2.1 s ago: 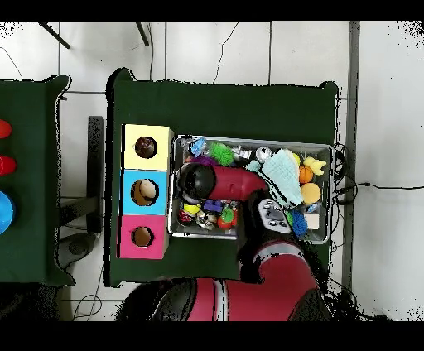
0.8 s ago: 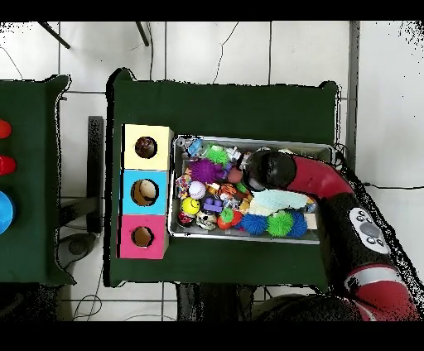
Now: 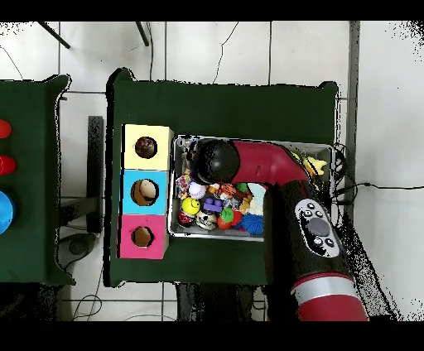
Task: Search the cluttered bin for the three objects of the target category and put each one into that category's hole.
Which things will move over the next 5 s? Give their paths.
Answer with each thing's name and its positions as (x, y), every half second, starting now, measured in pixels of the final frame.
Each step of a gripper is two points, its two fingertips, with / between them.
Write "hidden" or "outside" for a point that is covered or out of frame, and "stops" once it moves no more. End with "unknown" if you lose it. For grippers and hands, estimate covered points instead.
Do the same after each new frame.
gripper: (210, 153)/(210, 153) (193, 159)/(193, 159) (200, 171)/(200, 171) (206, 173)/(206, 173) (200, 172)/(200, 172) (180, 168)/(180, 168) (182, 168)/(182, 168) (191, 168)/(191, 168) (198, 168)/(198, 168) (202, 178)/(202, 178) (203, 182)/(203, 182)

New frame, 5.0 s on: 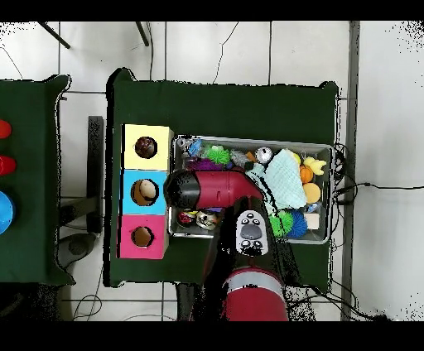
gripper: (202, 183)/(202, 183) (192, 182)/(192, 182) (193, 182)/(193, 182) (198, 182)/(198, 182) (191, 182)/(191, 182) (190, 180)/(190, 180) (191, 178)/(192, 178) (188, 177)/(200, 178) (186, 170)/(197, 175) (191, 160)/(201, 168) (205, 154)/(214, 162)

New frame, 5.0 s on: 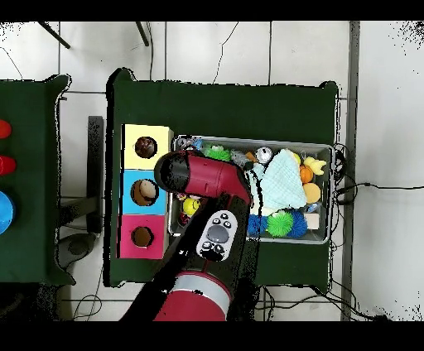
gripper: (202, 154)/(212, 162) (209, 154)/(218, 163) (202, 159)/(212, 167) (202, 161)/(212, 169) (198, 168)/(208, 176) (194, 172)/(204, 180) (193, 173)/(203, 181) (189, 174)/(199, 181) (190, 175)/(200, 182) (191, 174)/(201, 181) (197, 177)/(197, 177)

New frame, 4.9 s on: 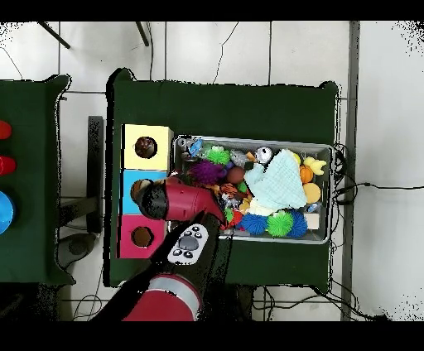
gripper: (196, 177)/(197, 177) (198, 172)/(198, 172) (188, 169)/(198, 173) (187, 169)/(198, 173) (186, 172)/(197, 177) (183, 178)/(195, 183) (179, 179)/(191, 184) (179, 180)/(191, 184) (187, 181)/(199, 185) (201, 189)/(212, 194) (210, 198)/(222, 202)

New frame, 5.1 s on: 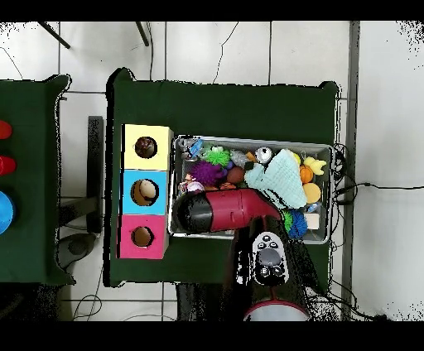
gripper: (210, 198)/(222, 203) (200, 202)/(212, 205) (192, 205)/(204, 208) (195, 203)/(206, 206) (198, 203)/(198, 203) (193, 203)/(193, 203) (191, 203)/(191, 203) (181, 191)/(181, 191) (184, 166)/(184, 166) (216, 149)/(216, 149) (225, 146)/(225, 146)

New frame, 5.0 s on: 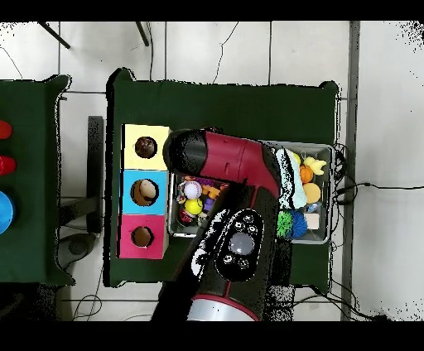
gripper: (224, 146)/(224, 146) (217, 146)/(217, 146) (212, 148)/(212, 148) (200, 149)/(200, 149) (200, 150)/(200, 150) (214, 155)/(214, 155) (217, 170)/(217, 170) (211, 175)/(211, 175) (199, 178)/(199, 178) (203, 179)/(203, 179) (206, 175)/(206, 175)

